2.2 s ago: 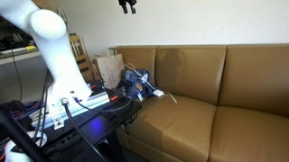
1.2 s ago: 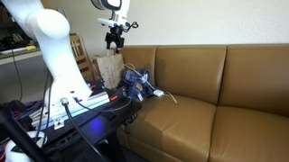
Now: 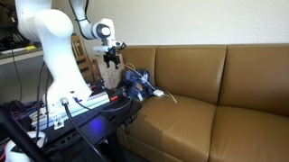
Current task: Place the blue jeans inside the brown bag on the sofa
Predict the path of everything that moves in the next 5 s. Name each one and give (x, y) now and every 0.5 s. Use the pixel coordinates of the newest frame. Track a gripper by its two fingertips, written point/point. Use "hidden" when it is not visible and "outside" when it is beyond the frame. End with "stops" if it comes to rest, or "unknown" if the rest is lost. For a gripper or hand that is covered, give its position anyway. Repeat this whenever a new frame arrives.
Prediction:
gripper: (117, 69)/(109, 67) (117, 70)/(110, 68) (122, 66)/(115, 63) (126, 64)/(120, 60) (124, 74)/(118, 69) (132, 82)/(125, 79) (139, 82)/(132, 80) (138, 80)/(131, 78) (136, 84)/(129, 82) (135, 83)/(127, 83) (136, 77)/(129, 79)

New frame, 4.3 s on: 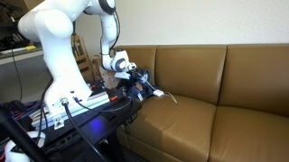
blue jeans: (138, 84) (138, 84) (138, 84) (138, 84) (138, 84) (137, 83) (136, 80) (130, 74) (125, 67) (124, 56) (128, 45)
white charger with cable: (157, 91) (157, 91) (157, 91) (157, 91) (157, 91) (156, 91) (156, 90) (154, 88) (152, 86) (150, 86) (149, 87)
gripper: (135, 84)/(127, 83) (137, 80)/(129, 81) (134, 77)/(127, 79) (133, 79)/(130, 80) (132, 80)/(132, 80) (132, 76)/(132, 76) (123, 55)/(123, 54) (118, 50)/(117, 49) (114, 34)/(114, 33) (113, 10)/(113, 10) outside

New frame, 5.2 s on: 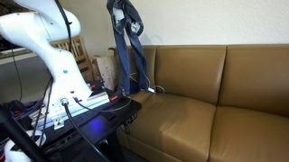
blue jeans: (129, 41) (117, 31) (104, 21) (91, 11) (78, 10) (78, 16) (94, 21) (96, 21) (96, 19) (97, 19) (100, 18)

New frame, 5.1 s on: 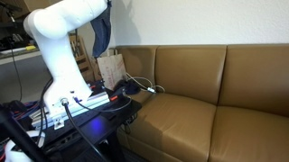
blue jeans: (100, 18) (109, 17) (109, 17) (102, 16) (102, 19) (108, 24) (105, 23) (103, 20) (104, 21) (100, 26) (98, 31)

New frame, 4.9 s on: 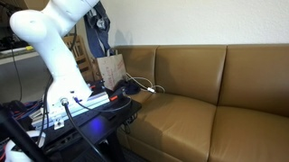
blue jeans: (98, 30) (99, 35) (98, 40) (98, 43) (98, 45) (98, 46) (98, 47) (97, 45) (96, 43) stops
gripper: outside outside/(86, 0) (89, 13)/(89, 13) (94, 19)/(94, 20) (99, 27)/(98, 28) (102, 31)/(102, 31) (97, 33)/(97, 33) (94, 28)/(94, 28) (88, 22)/(88, 22) (86, 17)/(86, 17) (87, 16)/(87, 16)

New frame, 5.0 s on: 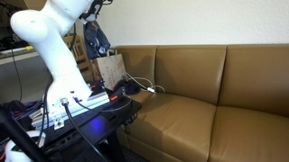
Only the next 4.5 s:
blue jeans: (96, 42) (94, 45) (94, 48) (95, 51) (95, 54) (95, 53) (96, 53) (95, 53) (94, 56) (94, 56)
gripper: (87, 16)/(87, 16) (91, 25)/(91, 25) (93, 43)/(93, 43) (100, 49)/(99, 49) (103, 46)/(102, 46) (99, 42)/(99, 42) (102, 43)/(101, 43) (100, 43)/(99, 43) (98, 48)/(97, 48) (103, 50)/(98, 52)

